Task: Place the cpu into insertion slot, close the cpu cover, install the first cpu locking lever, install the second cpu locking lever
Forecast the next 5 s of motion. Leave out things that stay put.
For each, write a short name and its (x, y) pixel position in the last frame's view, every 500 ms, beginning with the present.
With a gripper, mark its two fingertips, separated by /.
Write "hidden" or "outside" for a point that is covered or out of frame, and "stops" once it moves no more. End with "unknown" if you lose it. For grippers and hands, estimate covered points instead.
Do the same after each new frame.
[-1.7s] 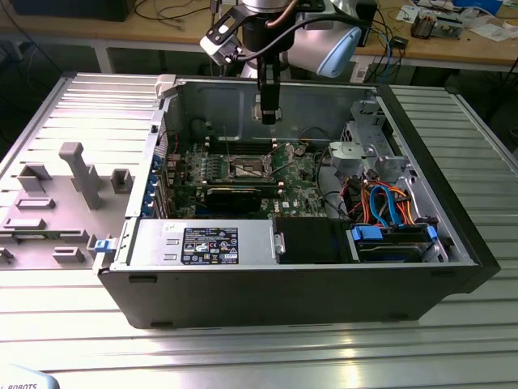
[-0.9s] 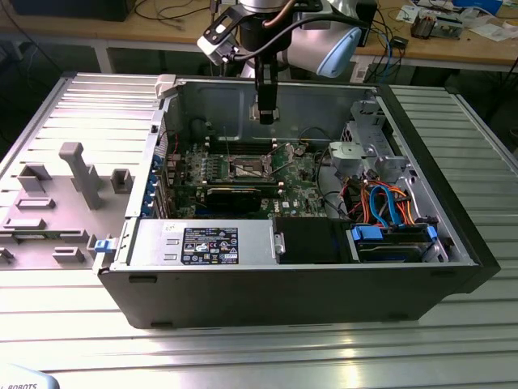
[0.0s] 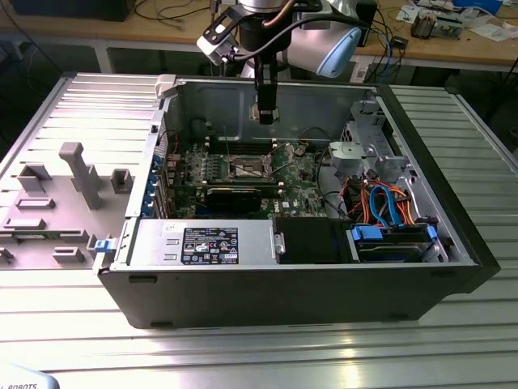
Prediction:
silver CPU chip: (265, 112) (263, 115) (261, 120) (259, 123) (259, 123) (259, 124) (258, 126) (256, 130) (255, 134) (253, 138) (253, 143)
gripper: (265, 132)/(265, 116) (265, 133)/(264, 117) (261, 139)/(260, 123) (260, 142)/(260, 126) (260, 143)/(260, 127) (260, 143)/(260, 127) (259, 144)/(259, 128) (257, 150)/(256, 134) (254, 154)/(253, 137) (253, 158)/(252, 142) (253, 163)/(251, 146)

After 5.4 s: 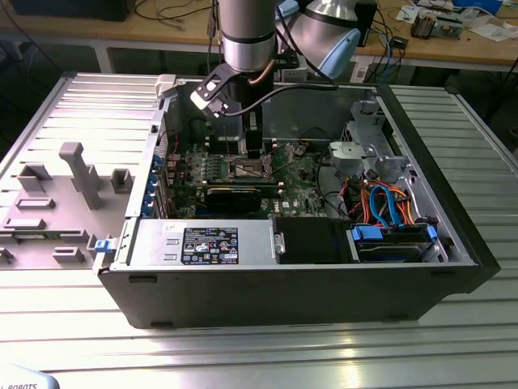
silver CPU chip: (253, 147) (252, 147) (252, 147) (252, 148) (252, 149) (252, 149) (252, 150) (252, 151) (252, 152) (251, 155) (249, 158)
gripper: (253, 166)/(251, 150) (253, 167)/(251, 150) (253, 167)/(251, 151) (252, 168)/(251, 151) (252, 170)/(251, 153) (252, 170)/(251, 153) (253, 170)/(251, 153) (254, 170)/(252, 154) (254, 172)/(252, 155) (252, 175)/(251, 158) (250, 178)/(249, 161)

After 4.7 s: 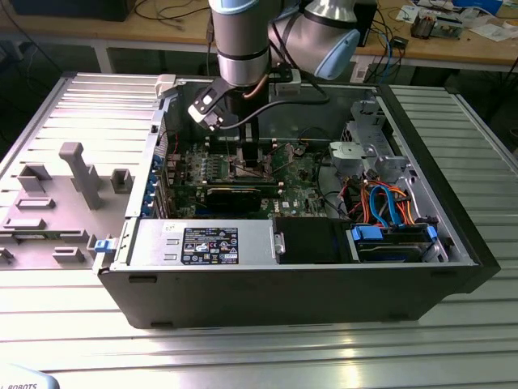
gripper: (250, 176)/(249, 159) (249, 179)/(249, 163) (249, 180)/(249, 163) (249, 180)/(249, 163) (249, 181)/(249, 164) (249, 182)/(249, 166) stops

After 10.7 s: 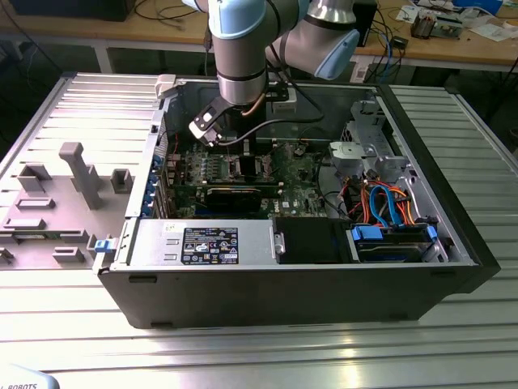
gripper: (248, 191)/(248, 170) (248, 190)/(248, 170) (248, 190)/(248, 169) (248, 189)/(248, 168) (248, 185)/(248, 164) (248, 181)/(248, 160) (248, 181)/(248, 160) (248, 179)/(248, 163) (248, 174)/(248, 165) (248, 170)/(248, 170) (248, 170)/(248, 170)

